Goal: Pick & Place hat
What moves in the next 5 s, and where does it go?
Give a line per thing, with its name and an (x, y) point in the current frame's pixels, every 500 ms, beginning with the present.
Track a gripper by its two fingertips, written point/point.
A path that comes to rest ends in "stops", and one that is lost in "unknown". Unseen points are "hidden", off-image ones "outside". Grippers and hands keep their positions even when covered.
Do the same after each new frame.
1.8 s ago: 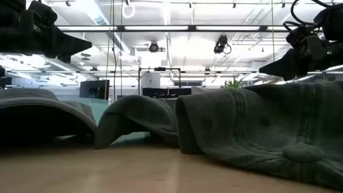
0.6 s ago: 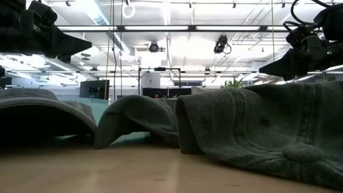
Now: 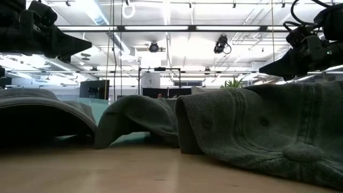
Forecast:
robot's left gripper: (91, 44)/(91, 44) (91, 44)/(91, 44) (91, 41)/(91, 41) (91, 32)/(91, 32) (89, 23)/(89, 23) (87, 14)/(86, 11) (87, 9)/(81, 0) (86, 7)/outside (96, 0)/outside (114, 5)/(113, 0) (117, 8)/(116, 2)
robot's right gripper: (259, 71)/(259, 71) (259, 71)/(259, 71) (259, 71)/(259, 71) (259, 71)/(259, 71) (260, 70)/(259, 71) (257, 70)/(257, 71) (264, 18)/(263, 19) (260, 1)/(255, 9) (301, 30)/(286, 47) (312, 93)/(298, 99) (315, 103)/(305, 108)

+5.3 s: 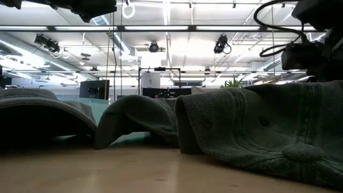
dark green denim cap: (268, 129) (257, 132) stops
gray baseball cap: hidden (292, 78) (241, 43) (223, 69) (202, 83) (212, 99) hidden hidden hidden hidden hidden
gray baseball cap: (42, 116) (42, 116) (42, 116) (42, 116) (42, 116) (42, 116) (42, 116) (42, 116) (42, 116) (43, 117) (64, 86)
robot's left gripper: (117, 8)/(116, 3) (117, 7)/(116, 1) (117, 6)/(116, 0) (117, 6)/(116, 1) (117, 6)/(116, 1) (117, 6)/(116, 1) (117, 7)/(116, 0) (113, 3)/outside (75, 57)/(69, 42) (8, 118)/outside (19, 95)/(17, 94)
robot's right gripper: (319, 117)/(312, 120) (306, 60)/(306, 60) (235, 18)/(235, 18) (214, 73)/(214, 73) (213, 74)/(213, 74) (221, 77)/(221, 77) (214, 85)/(215, 86) (201, 55)/(200, 57) (196, 57)/(195, 59) (190, 52)/(189, 53) (191, 49)/(189, 51)

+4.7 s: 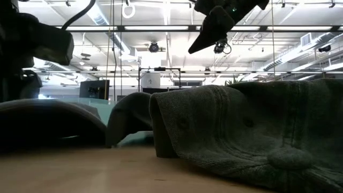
gray baseball cap: (47, 121) (75, 63) (121, 46) (144, 59) (147, 65) (153, 65) (184, 66) (220, 68) (242, 69) hidden hidden
olive green baseball cap: (154, 119) (155, 119) (155, 119) (154, 119) (154, 119) (155, 119) (158, 119) (161, 119) stops
robot's left gripper: (6, 136)/outside (45, 44)/(44, 43) (117, 35)/(116, 35) (141, 42)/(141, 42) (140, 51)/(140, 52) (149, 48)/(149, 48) (151, 50)/(149, 50) (142, 30)/(141, 31) (112, 18)/(113, 19) stops
robot's right gripper: (189, 51)/(189, 52) (191, 42)/(188, 45) outside (150, 48)/(147, 47) (154, 47)/(152, 46) (160, 56)/(157, 58) (165, 67)/(165, 67) (188, 49)/(188, 49) (228, 77)/(228, 77) (231, 101)/(231, 101) (228, 89)/(230, 88)

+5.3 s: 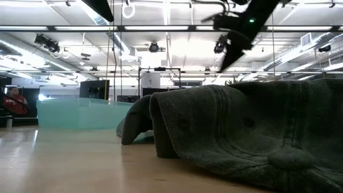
robot's left gripper: (111, 20)/(113, 20) (111, 20)/(113, 21) (110, 20)/(112, 21) (110, 18)/(111, 18) (80, 14)/(81, 13) (10, 16)/outside outside outside outside outside (28, 47)/(28, 47)
robot's right gripper: (219, 72)/(220, 70) (207, 90)/(208, 89) (227, 105)/(227, 105) (223, 73)/(223, 73) (217, 43)/(217, 44) (187, 42)/(187, 43) (187, 47)/(187, 47) (185, 44)/(186, 45) stops

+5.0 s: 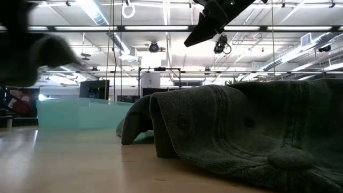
olive green baseball cap: (163, 120) (163, 120) (163, 120) (163, 120) (163, 120) (163, 120) (163, 120) (163, 120) (159, 116) (143, 99) (139, 89)
olive green baseball cap: (29, 59) (71, 61) (90, 96) (94, 106) (95, 109) (96, 112) stops
robot's left gripper: (28, 47)/(28, 47) (85, 52)/(85, 52) (104, 86)/(103, 86) (102, 100)/(101, 100) (107, 97)/(107, 98) (100, 110)/(99, 111) (102, 108)/(100, 110) (114, 84)/(113, 85) (127, 65)/(131, 60) (134, 57)/(137, 49) (144, 70)/(146, 66)
robot's right gripper: (185, 44)/(186, 45) (185, 44)/(185, 45) (185, 44)/(186, 45) (185, 44)/(186, 45) (185, 44)/(186, 45) (186, 45)/(187, 46) (193, 51)/(189, 55) (180, 100)/(177, 100) (177, 107)/(176, 108) (153, 79)/(154, 79) (151, 74)/(152, 74)

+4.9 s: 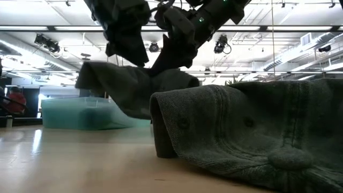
olive green baseball cap: (138, 87) (140, 93) (130, 84) (123, 88) (113, 58) (103, 77) (97, 92) (101, 96) (104, 97) stops
olive green baseball cap: (96, 113) (96, 113) (96, 113) (96, 113) (96, 113) (96, 113) (97, 113) (100, 114) (104, 114) stops
translucent teal plastic bin: (96, 114) (96, 114) (96, 114) (96, 114) (96, 114) (96, 114) (96, 114) (99, 114) (103, 114) stops
robot's left gripper: (144, 66)/(147, 62) (142, 72)/(145, 70) (139, 76)/(140, 75) (138, 77)/(138, 77) (126, 45)/(126, 45) (102, 74)/(102, 74) (114, 82)/(114, 83) (117, 95)/(117, 95) (128, 100)/(128, 100) (124, 92)/(124, 94) (96, 76)/(96, 77)
robot's right gripper: (151, 74)/(151, 74) (152, 74)/(153, 74) (147, 69)/(148, 69) (146, 67)/(147, 68) (167, 10)/(168, 13) (190, 1)/(190, 3) (189, 4)/(189, 7) (188, 5)/(188, 7) (188, 5)/(188, 7) (161, 54)/(161, 54) (136, 77)/(136, 77)

